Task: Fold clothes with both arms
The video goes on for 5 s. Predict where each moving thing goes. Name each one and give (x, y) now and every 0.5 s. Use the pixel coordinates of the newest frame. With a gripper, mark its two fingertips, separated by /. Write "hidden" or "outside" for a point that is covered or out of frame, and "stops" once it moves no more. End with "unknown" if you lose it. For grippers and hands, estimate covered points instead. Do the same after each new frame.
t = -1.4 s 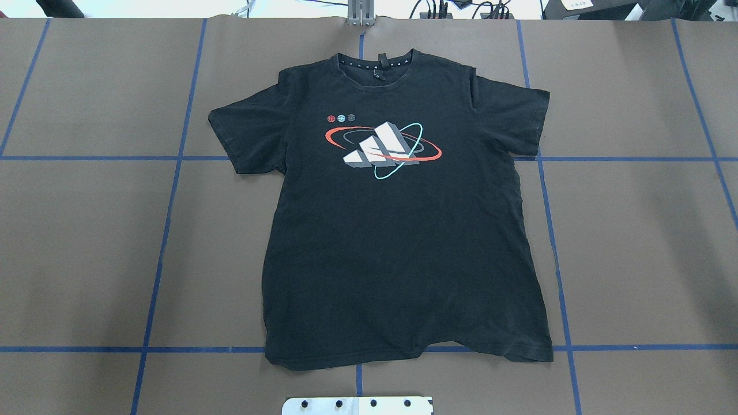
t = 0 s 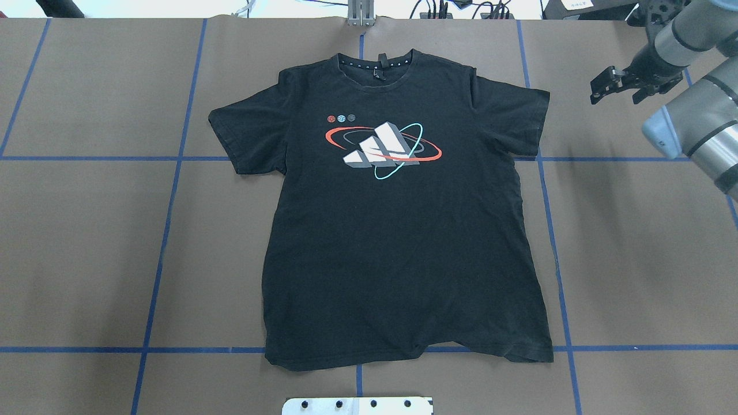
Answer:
robot's right gripper: (592, 102)/(631, 101) (556, 100)/(591, 94) (541, 95)/(570, 89) (537, 95)/(559, 89) (539, 95)/(553, 92) (542, 92)/(542, 92) (549, 109)/(549, 109) (494, 117)/(494, 117) (442, 125)/(442, 125) (429, 121)/(429, 121) (416, 123)/(441, 124)

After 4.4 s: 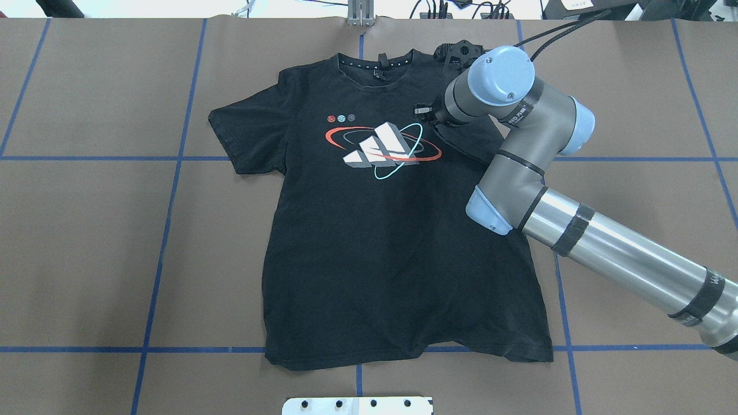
robot's left gripper: outside outside outside (78, 103)/(109, 111) (139, 112)/(166, 119) (172, 114)/(199, 118) (193, 114)/(215, 117) (198, 116)/(218, 118) (203, 118)/(220, 119) (208, 119)/(221, 121) (220, 113)/(220, 113)
robot's right gripper: (432, 122)/(432, 122) (417, 123)/(437, 123) (428, 135)/(467, 136) (460, 159)/(499, 160) (480, 170)/(520, 171) (486, 172)/(526, 173) stops

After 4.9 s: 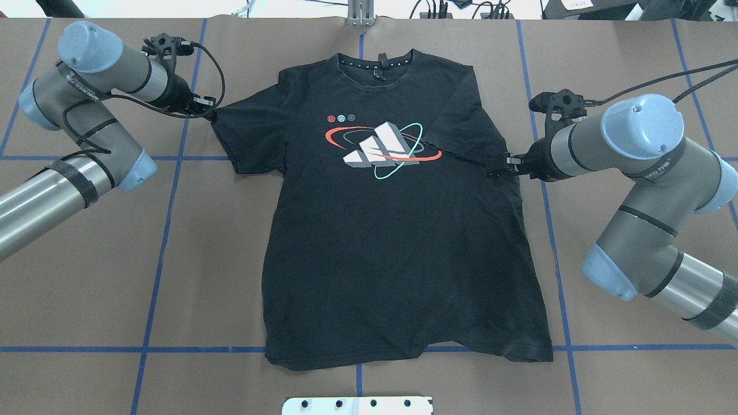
robot's left gripper: (217, 115)/(217, 115) (254, 110)/(254, 110) (327, 128)/(327, 128) (346, 136)/(346, 136) (352, 127)/(353, 127) (349, 126)/(365, 119) (322, 135)/(359, 117) (309, 142)/(348, 123) stops
robot's right gripper: (489, 174)/(529, 175) (488, 174)/(528, 175) (488, 174)/(528, 175) (489, 175)/(529, 176) (488, 175)/(528, 176) (490, 174)/(530, 177) (505, 194)/(544, 206) (516, 257)/(555, 278) (525, 312)/(564, 335) (533, 335)/(571, 356) (533, 345)/(569, 364)

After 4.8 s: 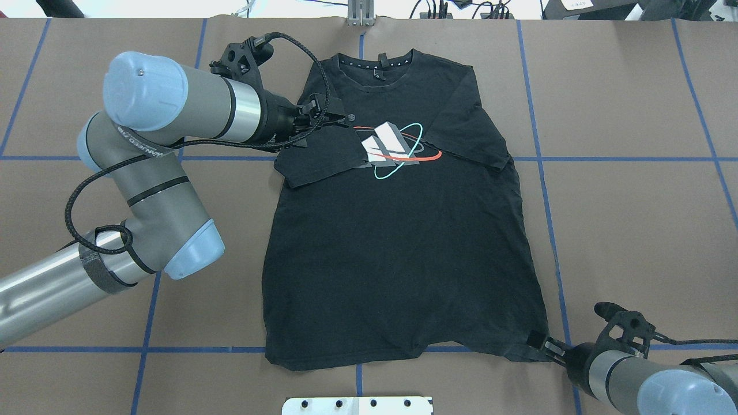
robot's left gripper: (307, 141)/(345, 122) (306, 141)/(344, 123) (303, 143)/(341, 124) (288, 148)/(326, 129) (239, 230)/(277, 210) (230, 342)/(269, 318) (250, 371)/(288, 348) (258, 368)/(291, 348) (271, 361)/(288, 350) (280, 351)/(281, 350) (269, 349)/(269, 349)
robot's right gripper: (533, 341)/(569, 361) (533, 349)/(567, 367) (541, 355)/(555, 362) (544, 357)/(544, 357) (546, 352)/(546, 352) (548, 350)/(549, 350) (549, 350)/(549, 350) (550, 349)/(550, 350) (550, 350)/(550, 350) (550, 349)/(550, 349) (566, 344)/(567, 344)

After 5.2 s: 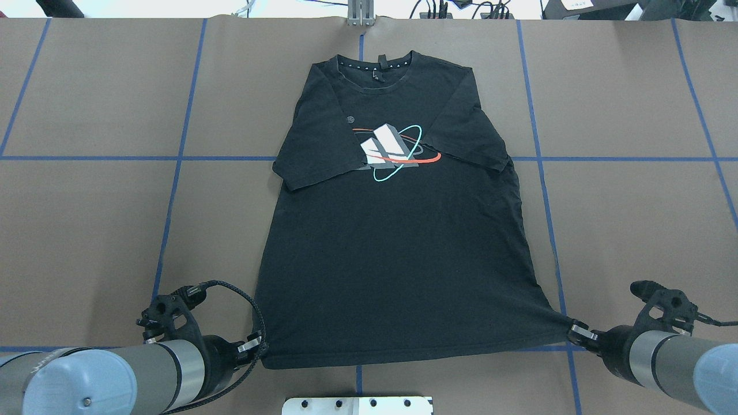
black printed t-shirt: (397, 220) (397, 215) (397, 187) (395, 171) (393, 157) (393, 147) stops
robot's left gripper: (264, 349)/(264, 349) (261, 337)/(262, 337) (262, 253)/(263, 252) (254, 188)/(255, 187) (259, 153)/(260, 153) (267, 126)/(267, 125) (271, 112)/(272, 112) (272, 111)/(273, 110) (270, 108)/(275, 105) (260, 106)/(281, 90) (259, 107)/(281, 90)
robot's right gripper: (574, 339)/(574, 339) (580, 320)/(580, 321) (570, 264)/(571, 264) (545, 181)/(546, 181) (540, 132)/(540, 132) (527, 101)/(528, 101) (521, 88)/(521, 88) (517, 87)/(517, 88) (505, 81)/(514, 84) (505, 118)/(526, 128) (516, 164)/(544, 183)

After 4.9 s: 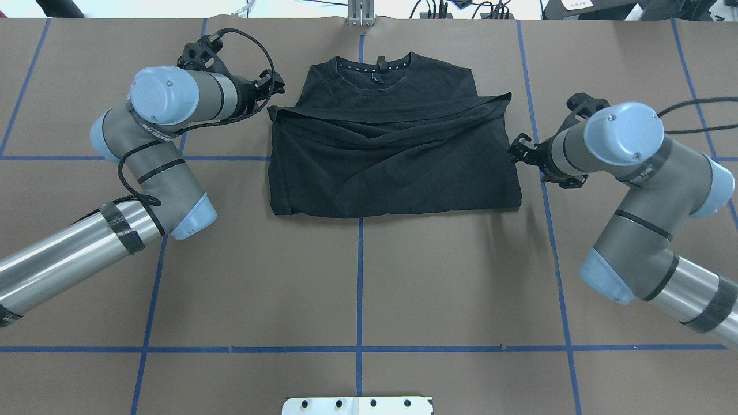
black printed t-shirt: (393, 142) (393, 142) (394, 142) (394, 143) (417, 176) (437, 223) (445, 265) stops
robot's left gripper: (259, 107)/(281, 90) (257, 108)/(280, 91) (257, 109)/(280, 91) (257, 109)/(280, 91) (267, 104)/(290, 85) (279, 113)/(303, 92) (272, 140)/(297, 116) (279, 194)/(306, 170) (286, 220)/(313, 198) (292, 233)/(316, 214) (295, 234)/(316, 218)
robot's right gripper: (515, 159)/(542, 176) (507, 180)/(531, 200) (499, 183)/(519, 198) (514, 191)/(515, 192) (532, 235)/(533, 235) (516, 345)/(517, 345) (502, 392)/(516, 399) (483, 329)/(528, 355) (482, 296)/(529, 325) (486, 246)/(528, 278) (488, 242)/(530, 274)

